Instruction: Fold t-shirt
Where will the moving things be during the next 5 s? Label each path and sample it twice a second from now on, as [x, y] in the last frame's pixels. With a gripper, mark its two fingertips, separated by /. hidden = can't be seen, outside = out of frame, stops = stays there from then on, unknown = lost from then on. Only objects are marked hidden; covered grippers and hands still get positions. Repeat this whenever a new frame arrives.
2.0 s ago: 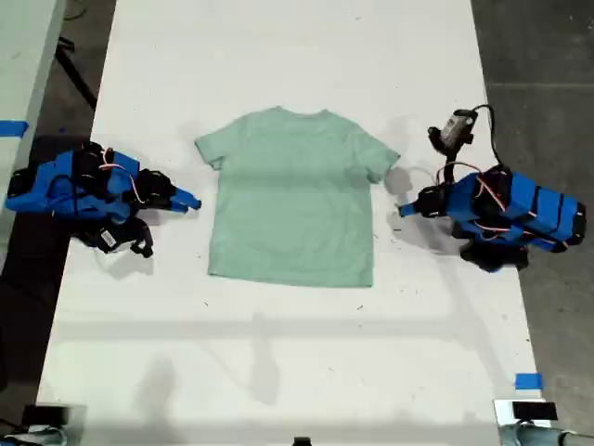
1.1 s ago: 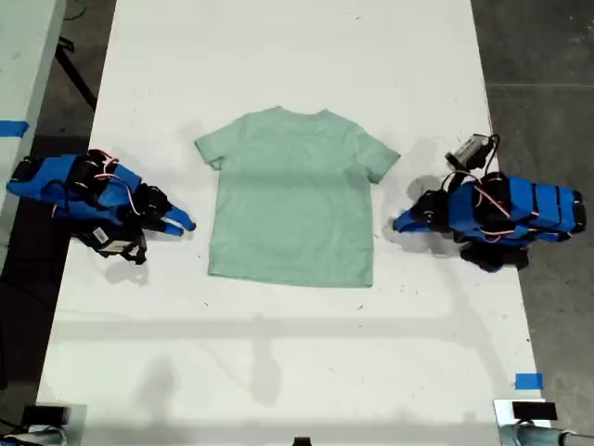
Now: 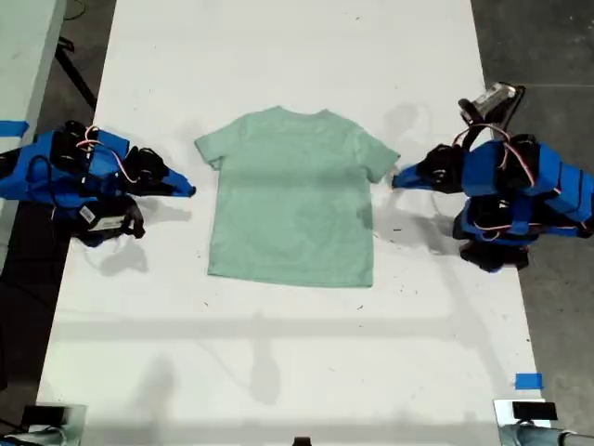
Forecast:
robot's left gripper: [193, 194]/[193, 194] [193, 155]/[193, 155] [194, 129]/[194, 129] [195, 131]/[195, 131] [195, 131]/[195, 131] [195, 131]/[195, 131] [196, 131]/[196, 131] [195, 132]/[195, 132] [195, 133]/[195, 133] [194, 135]/[194, 135] [191, 139]/[191, 139]
robot's right gripper: [395, 182]/[395, 182] [408, 147]/[408, 147] [414, 129]/[414, 128] [424, 144]/[396, 132] [421, 163]/[393, 151] [415, 166]/[390, 154] [405, 164]/[389, 156] [406, 157]/[405, 157] [388, 128]/[386, 128] [346, 130]/[344, 130] [316, 148]/[315, 147]

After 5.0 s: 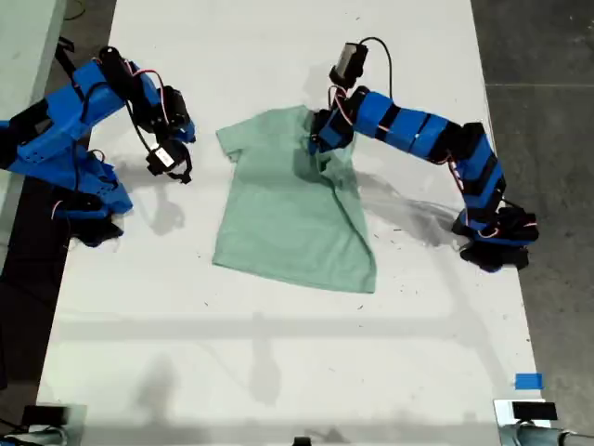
mint green t-shirt: [294, 202] [293, 202] [293, 202] [293, 202] [286, 199] [279, 195] [272, 192] stops
robot's left gripper: [190, 140]/[190, 140] [193, 140]/[197, 139] [201, 143]/[218, 140] [215, 134]/[236, 132] [219, 134]/[219, 134] [213, 94]/[214, 93] [270, 119]/[270, 119] [290, 137]/[292, 136] [263, 107]/[285, 105] [228, 152]/[246, 156] [230, 190]/[246, 194]
robot's right gripper: [315, 150]/[314, 150] [309, 155]/[289, 150] [345, 128]/[327, 123] [353, 139]/[335, 136] [365, 144]/[349, 140] [378, 152]/[363, 149] [384, 161]/[369, 157] [390, 175]/[376, 171] [383, 192]/[366, 190] [369, 214]/[348, 217] [355, 223]/[335, 226]

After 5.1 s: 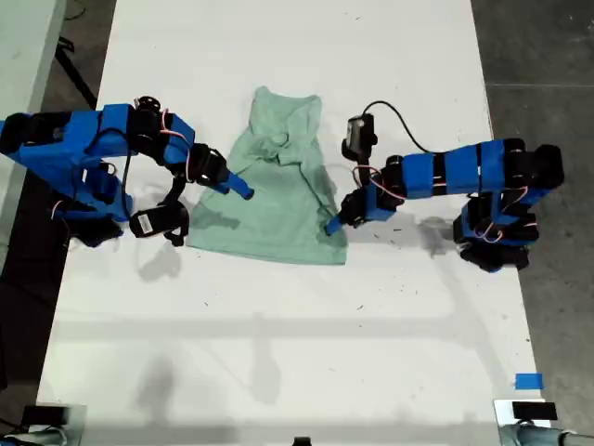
robot's left gripper: [231, 192]/[247, 196] [231, 194]/[247, 198] [231, 194]/[246, 198] [231, 194]/[246, 198] [231, 195]/[246, 199] [231, 195]/[246, 199] [231, 195]/[246, 199] [230, 195]/[245, 199] [228, 200]/[244, 204] [206, 215]/[224, 219] [204, 213]/[222, 216]
robot's right gripper: [354, 224]/[335, 228] [353, 226]/[345, 227] [350, 225]/[348, 226] [354, 223]/[338, 227] [351, 226]/[346, 228] [361, 223]/[360, 224] [333, 213]/[332, 213] [306, 232]/[305, 232] [313, 226]/[286, 229] [333, 204]/[307, 207] [338, 202]/[312, 206]

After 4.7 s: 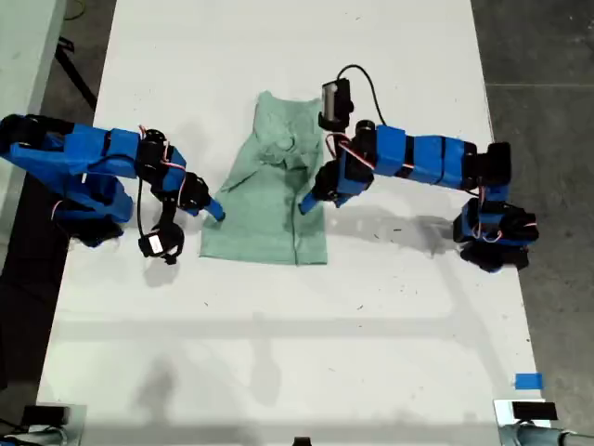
robot's left gripper: [200, 214]/[218, 219] [204, 215]/[222, 219] [199, 213]/[199, 213] [202, 200]/[202, 200] [238, 216]/[238, 216] [271, 227]/[272, 227] [240, 211]/[262, 218] [219, 239]/[239, 247] [227, 245]/[246, 253] [232, 243]/[233, 243] [236, 276]/[237, 276]
robot's right gripper: [336, 204]/[310, 207] [339, 203]/[313, 207] [343, 205]/[317, 209] [343, 206]/[318, 210] [345, 206]/[320, 211] [346, 210]/[321, 214] [347, 218]/[326, 223] [335, 236]/[309, 241] [331, 250]/[307, 254] [324, 254]/[323, 254] [329, 281]/[328, 282]

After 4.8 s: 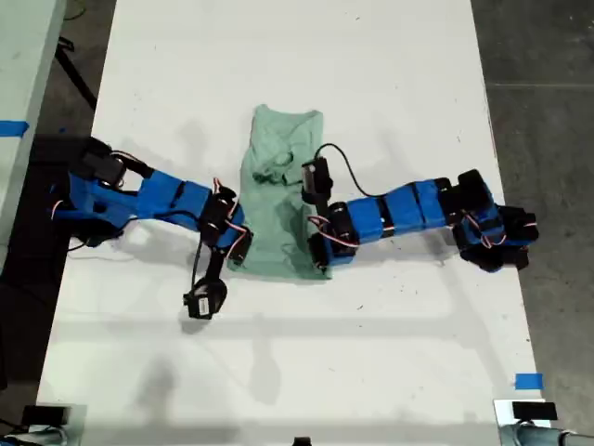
mint green t-shirt: [283, 195] [284, 192] [284, 189] [284, 187] [284, 185] [284, 185] [284, 185] [284, 184] [284, 183] [287, 178] [305, 153]
robot's left gripper: [236, 257]/[237, 257] [235, 279]/[236, 280] [257, 192]/[258, 193] [259, 158]/[262, 159] [233, 100]/[255, 98] [193, 111]/[200, 109] [193, 203]/[193, 203] [193, 212]/[193, 212] [193, 212]/[193, 212] [192, 210]/[192, 210] [191, 207]/[191, 207]
robot's right gripper: [330, 263]/[328, 263] [325, 275]/[324, 276] [311, 199]/[310, 199] [311, 172]/[310, 172] [357, 131]/[330, 128] [416, 128]/[398, 122] [385, 203]/[385, 203] [327, 209]/[327, 209] [290, 210]/[290, 210] [288, 195]/[288, 195] [327, 122]/[327, 122]

